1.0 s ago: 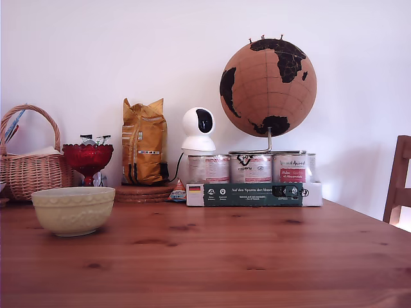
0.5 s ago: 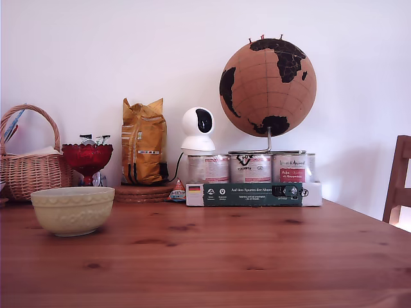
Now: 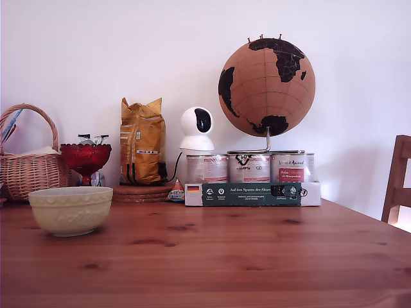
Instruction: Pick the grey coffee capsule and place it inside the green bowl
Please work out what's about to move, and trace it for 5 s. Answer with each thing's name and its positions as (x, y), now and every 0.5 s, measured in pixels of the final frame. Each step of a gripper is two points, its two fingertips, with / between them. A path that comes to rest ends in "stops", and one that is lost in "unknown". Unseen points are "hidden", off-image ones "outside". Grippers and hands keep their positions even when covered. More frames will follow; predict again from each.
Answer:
gripper: outside outside outside outside outside (48, 139)/(60, 135) (87, 159)/(98, 158) (73, 193)/(85, 191) (69, 187)/(88, 184) (60, 105)/(63, 105) (19, 57)/(19, 57)

